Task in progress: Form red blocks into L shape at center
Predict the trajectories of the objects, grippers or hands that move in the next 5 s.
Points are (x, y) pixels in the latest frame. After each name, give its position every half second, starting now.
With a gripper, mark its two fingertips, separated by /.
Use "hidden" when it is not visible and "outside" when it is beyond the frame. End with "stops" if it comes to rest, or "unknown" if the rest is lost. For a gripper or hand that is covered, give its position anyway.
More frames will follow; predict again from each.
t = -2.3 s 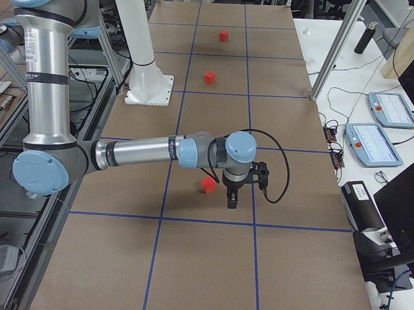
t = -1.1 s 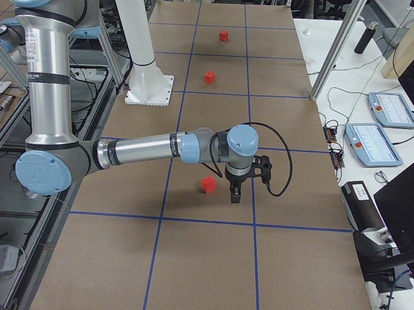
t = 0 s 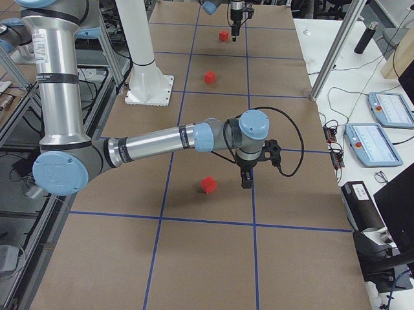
red cube: (210, 77) (210, 77) (210, 77) (210, 77) (210, 77) (210, 77) (210, 77) (210, 77) (210, 77) (211, 77) (218, 75)
robot's left gripper: (236, 37)/(233, 43) (219, 51)/(215, 57) (212, 58)/(209, 67) (216, 61)/(211, 69) (216, 57)/(211, 65) (209, 65)/(205, 73) (209, 68)/(204, 76) (210, 72)/(205, 80) (212, 74)/(207, 82) stops
robot's right gripper: (241, 163)/(244, 185) (240, 164)/(243, 185) (239, 166)/(242, 187) (239, 166)/(242, 187) (239, 166)/(242, 187) (238, 167)/(240, 188) stops

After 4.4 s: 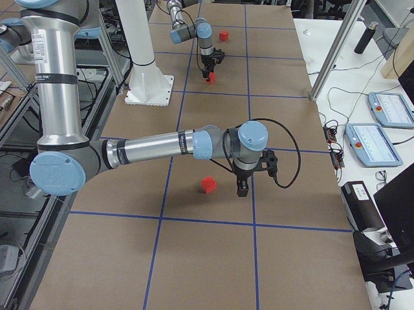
red cube: (210, 77) (216, 76) (223, 74) (230, 76) (236, 82) (243, 88) (242, 90) stops
robot's left gripper: (212, 75)/(208, 82) (212, 76)/(209, 81) (219, 70)/(218, 74) (235, 78)/(236, 83) (243, 86)/(244, 91) (244, 86)/(244, 92) (241, 88)/(242, 93) (241, 89)/(241, 94) (239, 86)/(240, 95) (252, 64)/(255, 72) (258, 48)/(261, 55)

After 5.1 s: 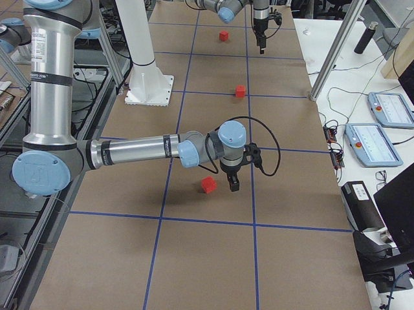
red cube: (208, 185) (208, 185) (208, 185) (208, 185) (208, 185) (208, 185) (208, 185) (208, 185) (208, 185) (208, 184) (213, 176)
robot's right gripper: (227, 168)/(232, 187) (219, 164)/(226, 183) (212, 167)/(219, 184) (206, 176)/(214, 192) (202, 173)/(211, 189) (203, 173)/(212, 188) (203, 175)/(213, 190) (203, 178)/(212, 191) (205, 177)/(213, 189) (206, 176)/(213, 187) (207, 177)/(213, 185)

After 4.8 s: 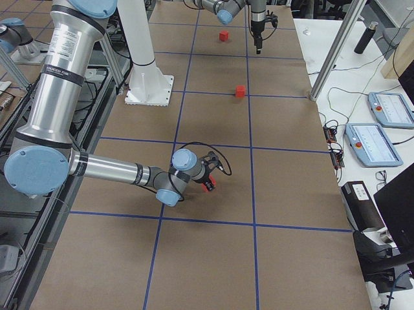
red cube: (208, 184) (223, 162) (238, 139) (241, 114) (239, 87) (234, 85) (229, 83) (227, 83) (228, 85) (229, 86) (231, 88)
robot's left gripper: (255, 47)/(258, 55) (256, 46)/(258, 54) (258, 44)/(259, 52) (262, 38)/(263, 46) (264, 31)/(264, 39) stops
robot's right gripper: (207, 178)/(213, 186) (210, 170)/(215, 178) (233, 140)/(238, 149) (250, 102)/(253, 111) (239, 82)/(242, 89) (228, 76)/(230, 82) (226, 77)/(227, 83) (227, 80)/(228, 85) (229, 82)/(230, 87) (231, 83)/(232, 88) (232, 84)/(232, 90)

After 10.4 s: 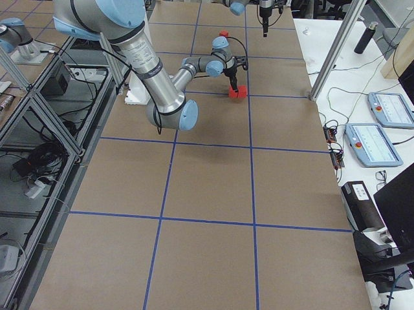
robot's left gripper: (264, 30)/(264, 37) (260, 28)/(260, 35) (244, 23)/(243, 30) (233, 21)/(231, 27) (230, 22)/(227, 28) (229, 26)/(224, 32) (227, 30)/(222, 35) (226, 31)/(221, 36) (226, 32)/(220, 37) (226, 34)/(221, 39) (226, 36)/(222, 39)
robot's right gripper: (236, 82)/(237, 91) (243, 76)/(245, 87) (253, 82)/(254, 94) (254, 92)/(256, 104) (254, 94)/(256, 106) (253, 96)/(255, 107) (253, 97)/(255, 109) (253, 97)/(255, 109) (253, 98)/(255, 110) (252, 100)/(254, 111) (251, 102)/(253, 114)

